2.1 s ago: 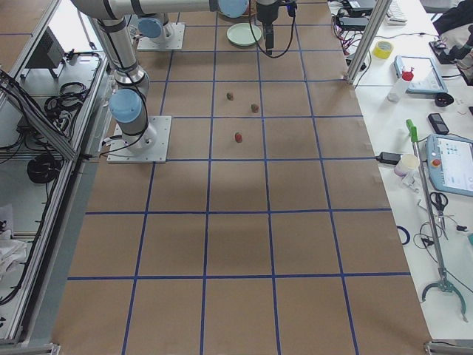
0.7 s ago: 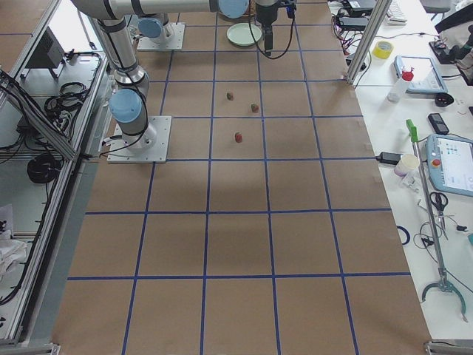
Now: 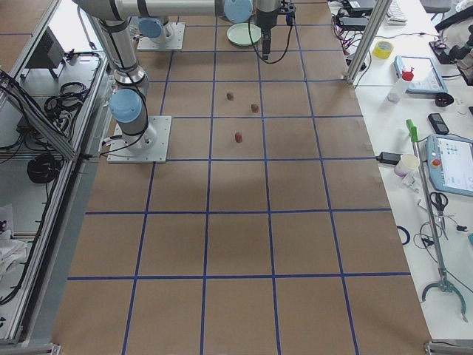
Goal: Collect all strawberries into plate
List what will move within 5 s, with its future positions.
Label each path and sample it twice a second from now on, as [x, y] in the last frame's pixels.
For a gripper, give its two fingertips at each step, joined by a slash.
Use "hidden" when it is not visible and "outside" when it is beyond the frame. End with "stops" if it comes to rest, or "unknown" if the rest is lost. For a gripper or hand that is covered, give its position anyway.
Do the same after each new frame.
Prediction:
dark strawberry: [230, 96] [230, 96] [230, 96] [231, 94] [233, 88] [236, 81] [238, 76] [239, 71] [241, 67] hidden hidden
robot's right gripper: [263, 46]/[264, 60] [249, 67]/[248, 80] [237, 85]/[235, 98] [231, 90]/[229, 101] [230, 94]/[230, 98] [236, 81]/[236, 86] [239, 62]/[239, 67] [240, 58]/[240, 67] [250, 62]/[250, 75] [260, 82]/[260, 96] [254, 98]/[255, 110]

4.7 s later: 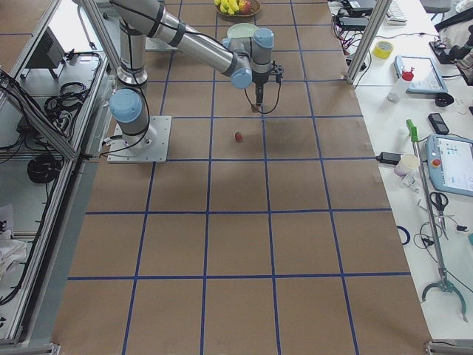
robot's right gripper: [258, 90]/[258, 103] [253, 100]/[253, 111] [253, 105]/[253, 112] [253, 94]/[253, 99] [242, 68]/[242, 74] [239, 66]/[239, 75] [247, 72]/[247, 86] [253, 95]/[252, 109] [246, 121]/[245, 134] [239, 127]/[238, 140] [238, 136]/[238, 141]

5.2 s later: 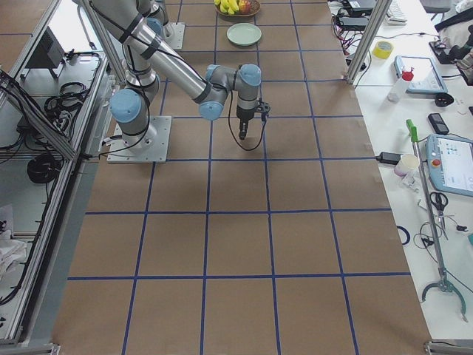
red strawberry: [242, 136] [244, 113] [247, 91] [250, 68] stops
robot's right gripper: [242, 134]/[242, 139] [256, 103]/[255, 108] [255, 71]/[255, 76] [249, 64]/[249, 69] [249, 59]/[250, 70] [259, 51]/[260, 66] [260, 57]/[259, 71] [266, 55]/[266, 70] [264, 46]/[265, 60] [261, 42]/[262, 56] [262, 42]/[263, 56]

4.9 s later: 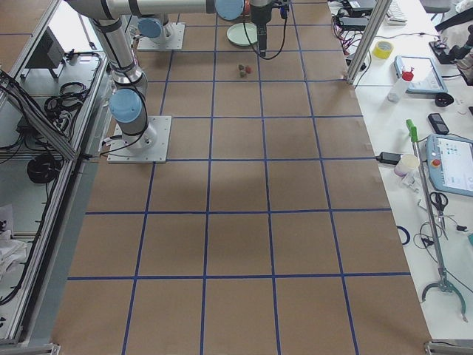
robot's left gripper: outside/[241, 0] outside/[241, 0] outside/[241, 0] outside/[241, 1] [245, 5]/[247, 13] [242, 28]/[246, 36] [240, 42]/[244, 50] [243, 53]/[245, 62] [239, 59]/[238, 69] [240, 61]/[240, 69] [241, 63]/[241, 69]

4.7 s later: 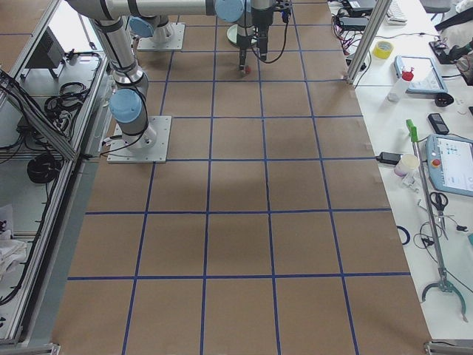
dark strawberry: [241, 67] [242, 65] [243, 64] hidden hidden hidden [242, 33] stops
robot's left gripper: [241, 62]/[241, 69] [240, 65]/[240, 69] [243, 63]/[243, 66] [251, 43]/[251, 47] [250, 30]/[250, 34] [243, 29]/[242, 33] [245, 26]/[245, 35] [247, 38]/[254, 46] [252, 53]/[262, 59] [249, 62]/[259, 68] [245, 65]/[254, 71]

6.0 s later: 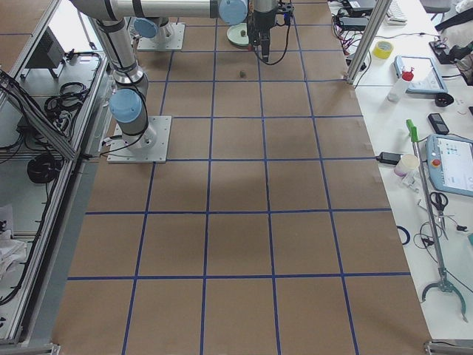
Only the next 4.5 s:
dark strawberry: [242, 74] [242, 74] [242, 74] [242, 74] [242, 74] [242, 74] [242, 74] [244, 72] [248, 67] [251, 64]
red strawberry: [252, 48] [244, 43] [236, 37] [233, 35] stops
robot's left gripper: [250, 50]/[253, 54] [246, 34]/[248, 38] [244, 28]/[245, 32] [243, 26]/[245, 34] [243, 42]/[249, 51] [243, 56]/[255, 62] [242, 65]/[254, 71] [237, 69]/[248, 76] [246, 70]/[250, 72] [251, 56]/[255, 58]

